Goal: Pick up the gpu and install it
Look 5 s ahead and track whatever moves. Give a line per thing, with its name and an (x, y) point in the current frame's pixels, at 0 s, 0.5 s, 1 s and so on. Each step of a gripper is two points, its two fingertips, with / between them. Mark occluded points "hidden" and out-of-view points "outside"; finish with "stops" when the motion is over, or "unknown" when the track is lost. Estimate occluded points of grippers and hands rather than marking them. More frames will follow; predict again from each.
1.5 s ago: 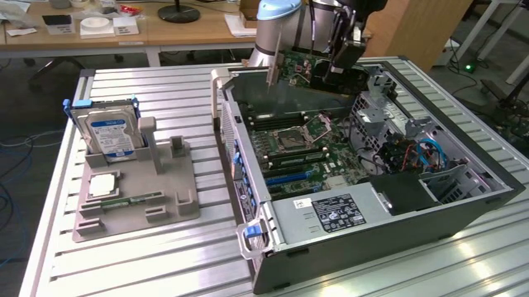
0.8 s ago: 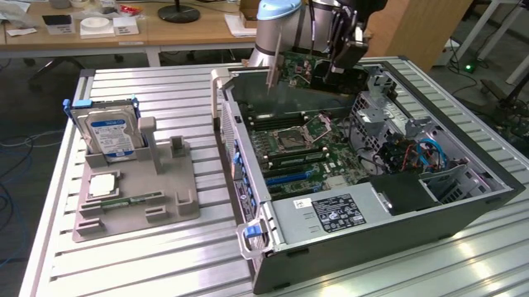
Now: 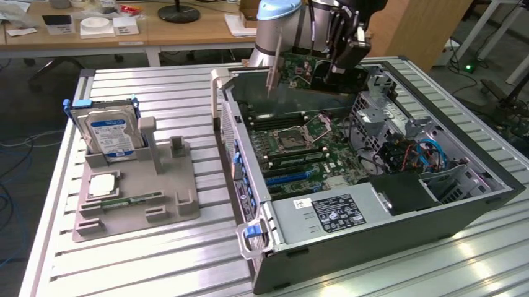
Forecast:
graphics card: (318, 73) (318, 74) (318, 74) (321, 76) (321, 79) (321, 82) (319, 86) (318, 90) (318, 93) (317, 96) (316, 100)
gripper: (328, 77)/(330, 83) (328, 78)/(330, 83) (328, 78)/(331, 84) (329, 79)/(333, 85) (329, 80)/(333, 86) (329, 84)/(333, 90) (327, 88)/(331, 94) (326, 92)/(330, 98) (327, 94)/(331, 100) (326, 97)/(330, 103) (327, 101)/(331, 107)

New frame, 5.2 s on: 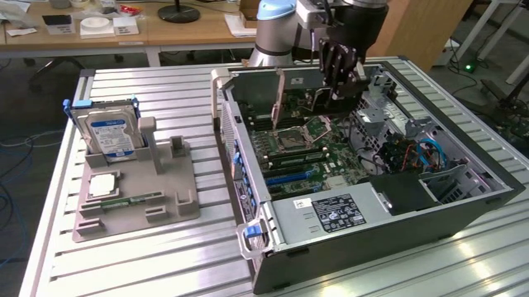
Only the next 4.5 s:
graphics card: (316, 101) (314, 106) (312, 109) (310, 112) (309, 116) (310, 120) (308, 124) (304, 128) (304, 131) (303, 133)
gripper: (326, 101)/(330, 108) (324, 105)/(328, 111) (325, 109)/(328, 115) (320, 112)/(324, 119) (320, 116)/(324, 122) (322, 120)/(326, 126) (319, 124)/(322, 130) (315, 127)/(318, 134) (314, 131)/(317, 138) (313, 133)/(316, 140)

